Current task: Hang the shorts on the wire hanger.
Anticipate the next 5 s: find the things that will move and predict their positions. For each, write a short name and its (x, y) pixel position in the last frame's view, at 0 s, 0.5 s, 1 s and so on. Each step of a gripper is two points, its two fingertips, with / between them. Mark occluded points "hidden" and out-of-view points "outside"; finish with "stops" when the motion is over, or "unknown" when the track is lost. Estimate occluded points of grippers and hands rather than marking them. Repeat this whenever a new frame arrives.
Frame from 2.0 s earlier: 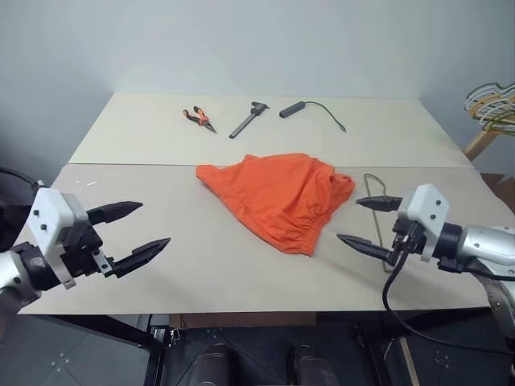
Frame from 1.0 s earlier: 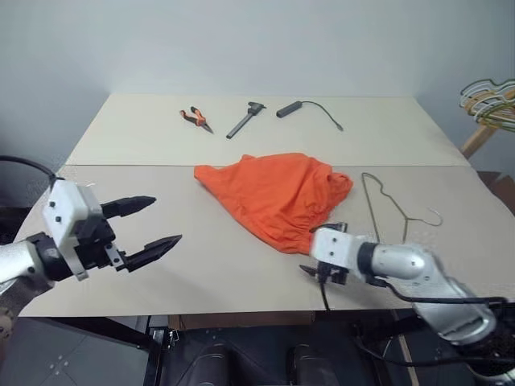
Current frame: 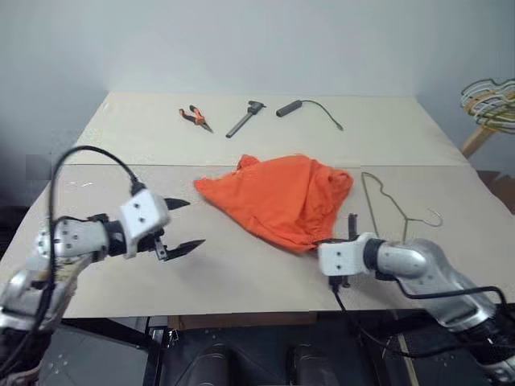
orange shorts: (282, 199) (278, 209) (275, 212) (263, 223) (249, 101) (270, 82) (255, 169) (236, 225) (237, 232) (239, 237) (237, 241)
olive green wire hanger: (390, 219) (377, 212) (373, 211) (370, 211) (373, 211) (356, 209) (354, 209) (360, 211) (360, 210) (362, 209) (357, 198)
left gripper: (191, 203)/(205, 240) (214, 198)/(216, 230) (210, 217)/(210, 222) (171, 258)/(172, 263) (174, 71)/(175, 76) (186, 34)/(187, 39) (186, 187)/(186, 192) (176, 305)/(177, 310) (190, 268)/(195, 288) (201, 216)/(210, 255) (211, 186)/(222, 230)
right gripper: (315, 242)/(315, 247) (327, 250)/(328, 257) (329, 247)/(330, 254) (332, 254)/(332, 261) (323, 46)/(323, 51) (351, 61)/(349, 67) (323, 172)/(324, 177) (307, 240)/(310, 245) (333, 238)/(333, 242) (361, 232)/(360, 236) (373, 220)/(372, 223)

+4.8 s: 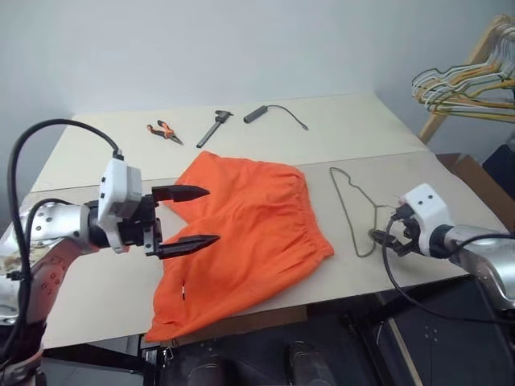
orange shorts: (238, 240) (234, 242) (231, 244) (221, 249) (216, 251) (214, 251) (212, 252) (217, 249) (227, 246) (233, 244) (235, 243)
olive green wire hanger: (360, 209) (353, 180) (345, 151) (316, 155) (292, 164) (283, 164) (277, 164) (275, 180) (279, 185) (280, 187) (332, 199)
left gripper: (210, 192)/(220, 236) (212, 176)/(224, 219) (214, 161)/(227, 202) (227, 160)/(239, 199) (242, 178)/(251, 209) (244, 192)/(249, 210) (241, 199)/(241, 203) (229, 204)/(230, 208) (233, 207)/(233, 211) (234, 203)/(234, 215) (228, 183)/(233, 212)
right gripper: (371, 231)/(369, 234) (376, 203)/(375, 207) (382, 176)/(381, 180) (363, 161)/(363, 165) (342, 154)/(342, 158) (337, 153)/(336, 161) (336, 156)/(334, 170) (333, 157)/(323, 199) (321, 187)/(316, 208) (318, 209)/(316, 217) (355, 240)/(354, 244)

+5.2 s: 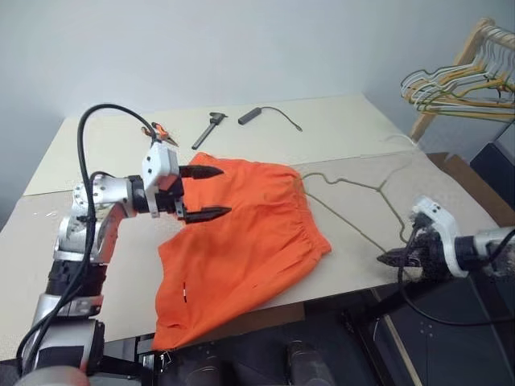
orange shorts: (235, 243) (240, 240) (246, 240) (249, 240) (252, 240) (255, 239) (249, 240) (235, 243) (227, 242) (224, 242) (222, 240)
olive green wire hanger: (366, 207) (375, 232) (381, 239) (386, 237) (391, 236) (400, 243) (396, 252) (382, 256) (363, 253) (357, 253) (343, 246)
left gripper: (224, 172)/(232, 209) (225, 183)/(231, 224) (222, 189)/(229, 231) (219, 192)/(226, 234) (215, 194)/(223, 236) (214, 196)/(221, 239) (214, 198)/(220, 241) (214, 200)/(220, 243) (214, 200)/(219, 245) (210, 201)/(215, 246) (208, 202)/(214, 247)
right gripper: (378, 257)/(377, 260) (378, 280)/(378, 283) (382, 285)/(382, 288) (386, 284)/(387, 287) (391, 283)/(392, 286) (401, 291)/(402, 294) (404, 304)/(405, 307) (397, 313)/(397, 316) (371, 302)/(372, 305) (369, 302)/(370, 305) (351, 292)/(352, 295)

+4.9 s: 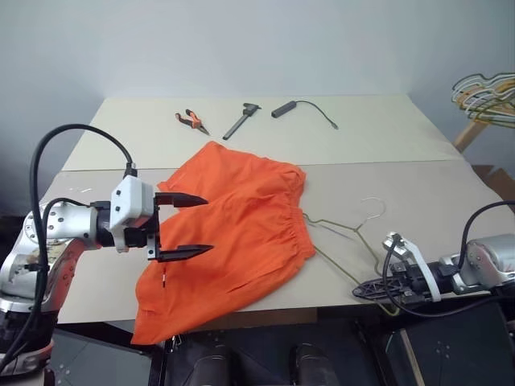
orange shorts: (224, 240) (214, 240) (209, 240) (204, 242) (206, 241) (206, 240) (205, 241) (205, 237) (204, 230) stops
olive green wire hanger: (344, 245) (336, 251) (338, 262) (361, 253) (351, 237) (355, 242) (352, 254) (340, 246) (344, 237) (336, 239) (328, 242)
left gripper: (208, 202)/(214, 247) (208, 201)/(213, 247) (208, 201)/(213, 247) (208, 207)/(212, 253) (210, 208)/(214, 254) (210, 209)/(213, 255) (207, 208)/(211, 254) (208, 210)/(212, 256) (208, 210)/(212, 256) (208, 212)/(213, 258) (209, 214)/(213, 261)
right gripper: (352, 291)/(353, 294) (347, 297)/(348, 300) (354, 316)/(355, 319) (374, 302)/(375, 306) (353, 280)/(354, 283) (358, 285)/(359, 289) (365, 305)/(366, 308) (350, 293)/(350, 296) (350, 283)/(351, 286) (346, 287)/(347, 290) (342, 290)/(343, 294)

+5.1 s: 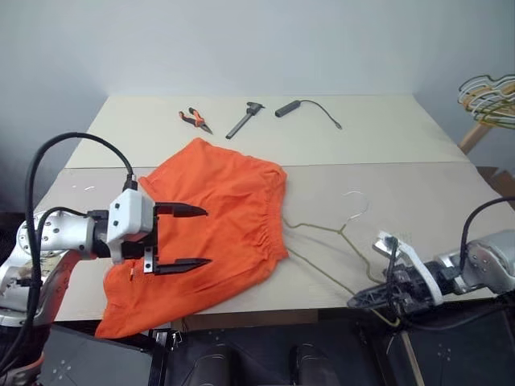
olive green wire hanger: (328, 249) (310, 235) (302, 238) (297, 241) (295, 238) (295, 233) (295, 229) (295, 220) (297, 212) (301, 199) (288, 183)
left gripper: (208, 213)/(212, 261) (208, 212)/(212, 259) (209, 212)/(212, 259) (212, 216)/(215, 263) (215, 233)/(217, 272) (217, 257)/(218, 280) (219, 281)/(218, 288) (217, 289)/(216, 292) (216, 291)/(215, 294) (215, 292)/(214, 295) (199, 220)/(198, 224)
right gripper: (348, 302)/(348, 305) (319, 280)/(320, 283) (313, 284)/(314, 287) (311, 288)/(312, 292) (308, 283)/(309, 286) (305, 276)/(305, 279) (302, 268)/(302, 272) (301, 259)/(302, 262) (306, 253)/(306, 256) (305, 236)/(306, 240) (292, 227)/(293, 230)

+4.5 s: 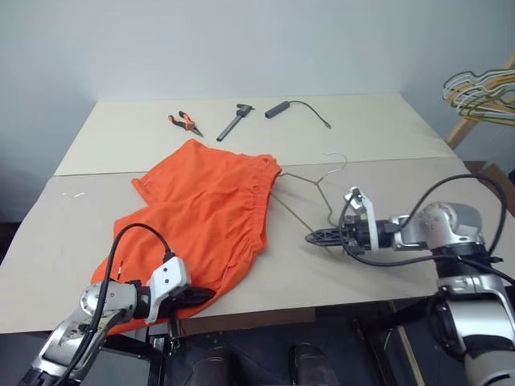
orange shorts: (195, 228) (191, 231) (188, 233) (177, 248) (170, 254) (169, 254) (167, 254) (167, 251) (167, 251) (182, 250) (209, 251)
olive green wire hanger: (301, 199) (288, 183) (275, 167) (234, 173) (232, 175) (230, 172) (228, 167) (228, 152) (228, 149) (223, 156) (218, 173)
left gripper: (215, 292)/(214, 295) (199, 220)/(198, 224) (183, 148)/(183, 152) (167, 143)/(166, 147) (182, 144)/(177, 170) (189, 167)/(182, 194) (185, 186)/(185, 190) (187, 179)/(186, 182) (188, 178)/(188, 182) (185, 186)/(184, 189) (179, 200)/(179, 203)
right gripper: (305, 236)/(306, 240) (292, 227)/(293, 230) (280, 217)/(281, 220) (271, 213)/(271, 217) (273, 211)/(272, 216) (271, 208)/(270, 212) (284, 204)/(280, 211) (347, 200)/(330, 221) (278, 224)/(262, 245) (279, 224)/(272, 235) (292, 216)/(292, 219)

